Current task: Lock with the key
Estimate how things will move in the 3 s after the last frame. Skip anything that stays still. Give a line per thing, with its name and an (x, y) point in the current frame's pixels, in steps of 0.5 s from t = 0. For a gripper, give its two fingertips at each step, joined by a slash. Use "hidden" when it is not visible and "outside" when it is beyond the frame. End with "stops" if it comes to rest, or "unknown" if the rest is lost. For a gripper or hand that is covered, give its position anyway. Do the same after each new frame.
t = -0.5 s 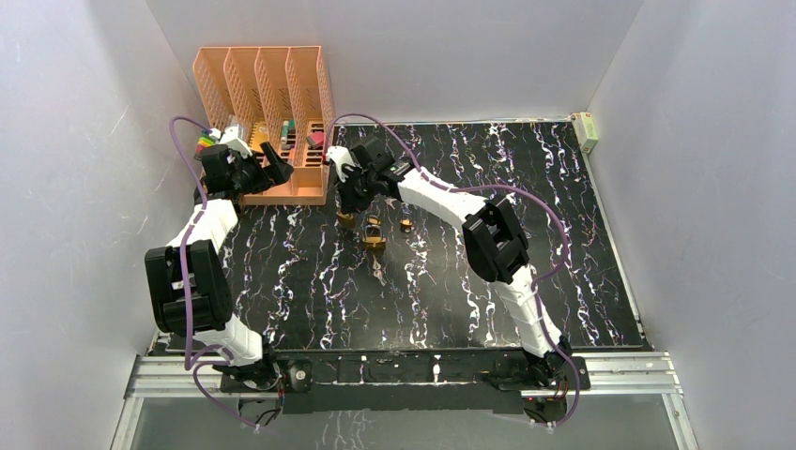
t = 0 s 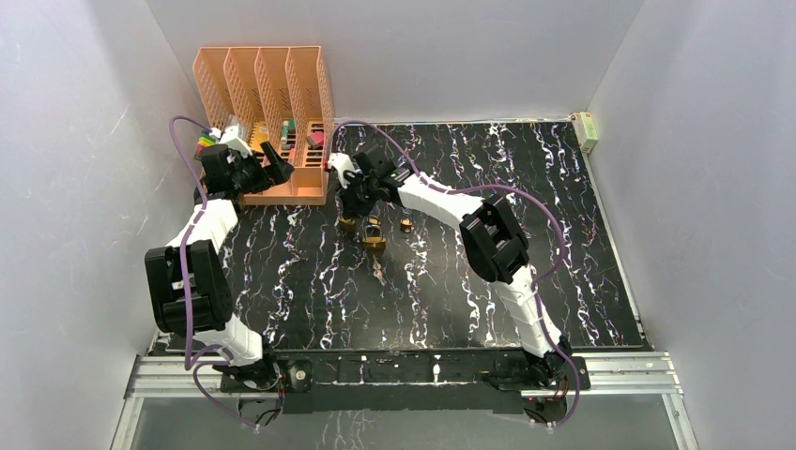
robot's left gripper: (264, 176)/(292, 167) (264, 175)/(292, 166) (270, 168)/(297, 162) (275, 170)/(303, 180) (279, 181)/(306, 190) (273, 169)/(301, 175) (302, 167)/(336, 176)
robot's right gripper: (344, 216)/(344, 216) (339, 218)/(346, 207) (350, 167)/(371, 143) (442, 202)/(476, 195) (459, 205)/(496, 200) (469, 205)/(506, 203) (467, 207)/(504, 208)

